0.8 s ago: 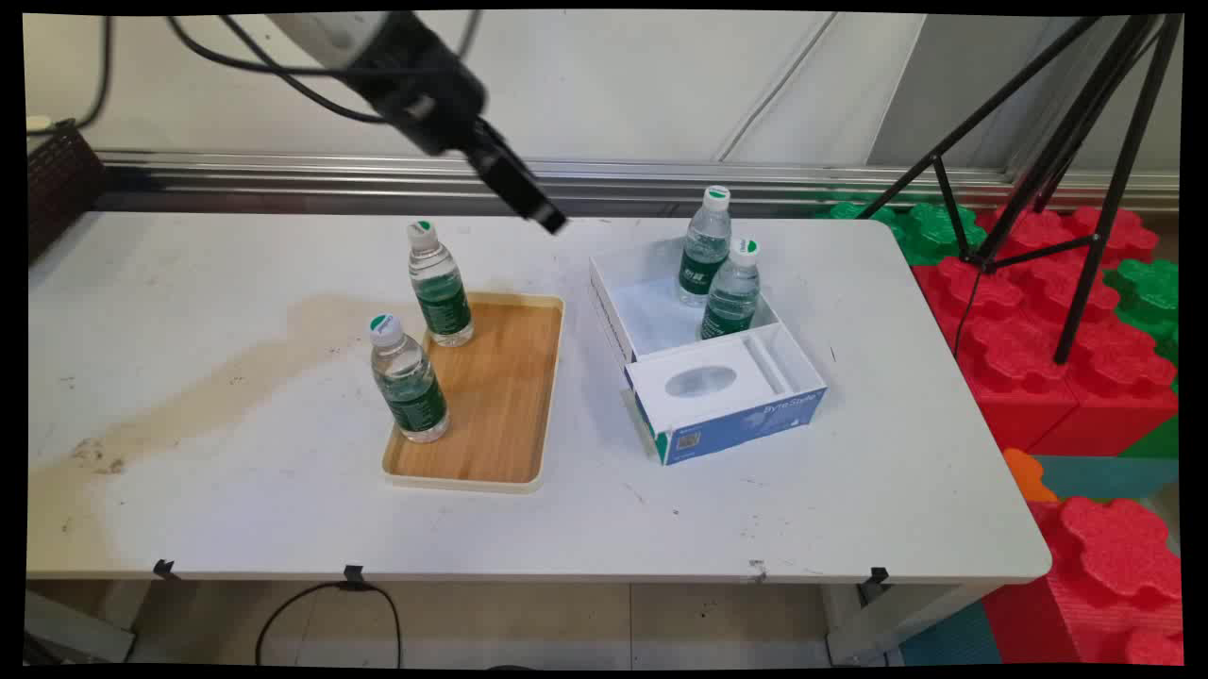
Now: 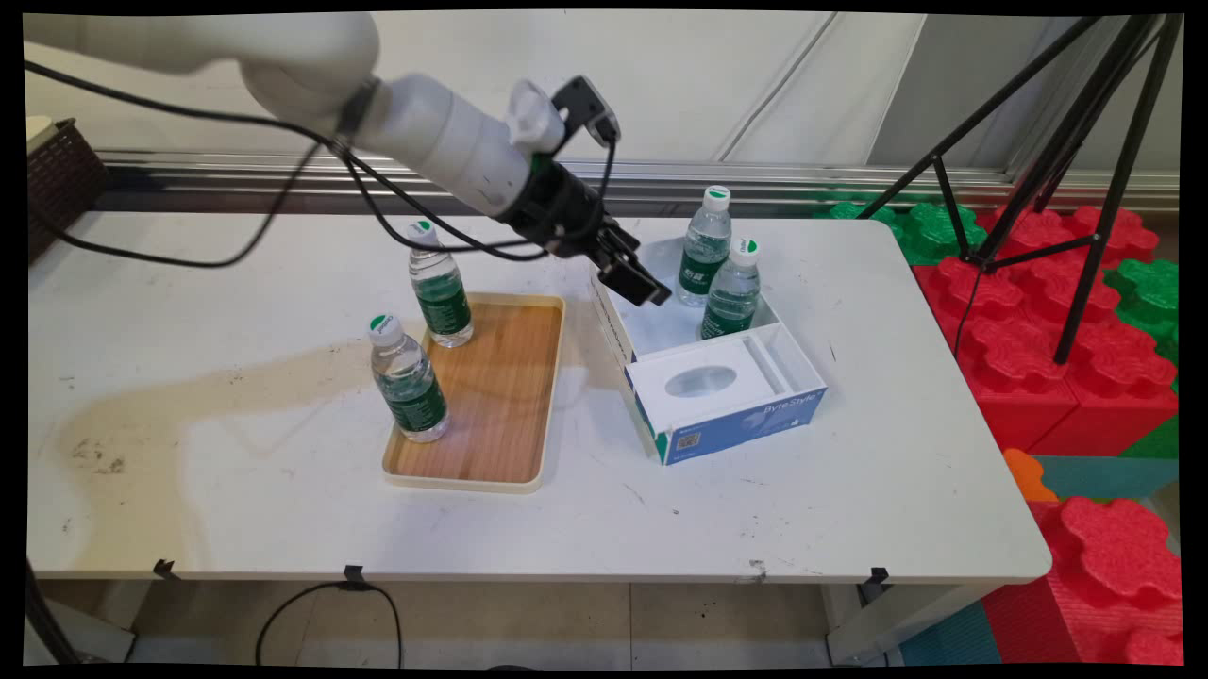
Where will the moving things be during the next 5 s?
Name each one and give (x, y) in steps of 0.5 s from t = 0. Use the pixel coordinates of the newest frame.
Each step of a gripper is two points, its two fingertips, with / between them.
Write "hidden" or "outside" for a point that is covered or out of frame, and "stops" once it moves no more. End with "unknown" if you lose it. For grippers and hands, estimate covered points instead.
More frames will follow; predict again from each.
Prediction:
water bottle with green label: (730, 302) (730, 302) (730, 302) (730, 299) (741, 284) (757, 256) (742, 211) (694, 160) (612, 165) (553, 195) (523, 236)
black robot gripper: (640, 302)/(666, 294) (682, 312)/(699, 280) (717, 318)/(727, 280) (741, 320)/(744, 286) (758, 307)/(756, 276) (777, 275)/(773, 244) (762, 230)/(762, 198) (708, 177)/(720, 150) (614, 178)/(636, 156) (546, 204)/(574, 185) (511, 245)/(544, 226)

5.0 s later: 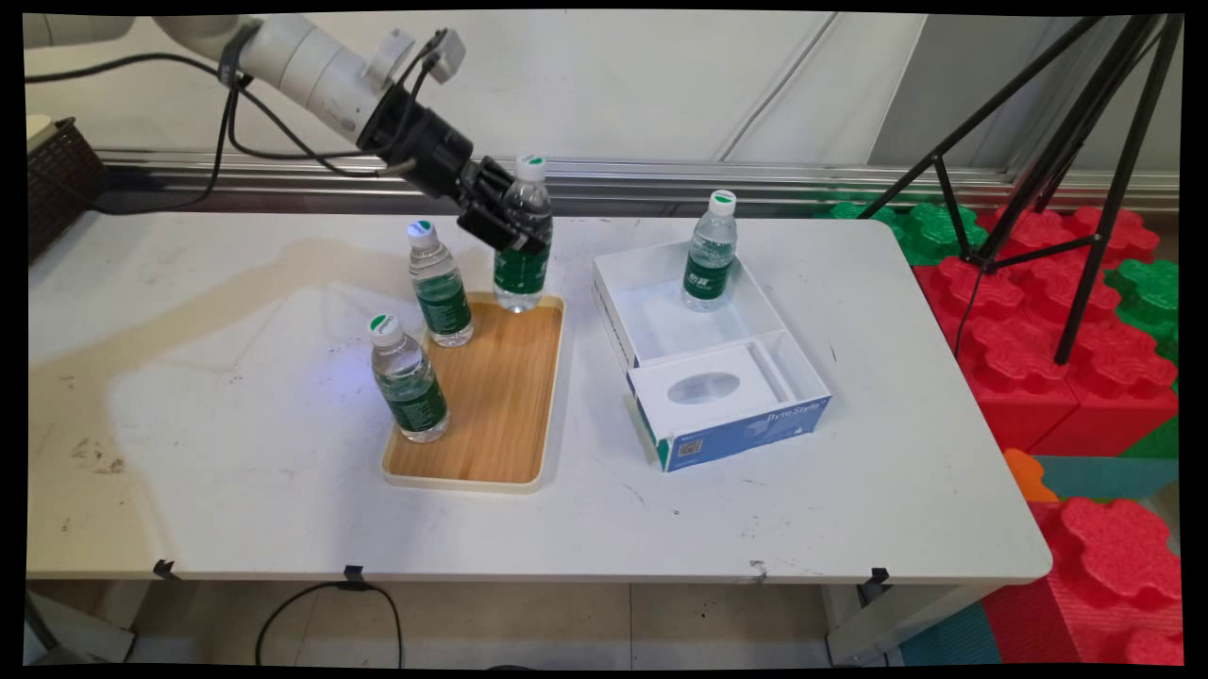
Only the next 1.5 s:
water bottle with green label: (523, 236) (517, 255) (524, 268) (530, 279)
black robot gripper: (511, 245)/(544, 226) (504, 266)/(536, 246) (510, 281)/(542, 259) (515, 294)/(547, 272)

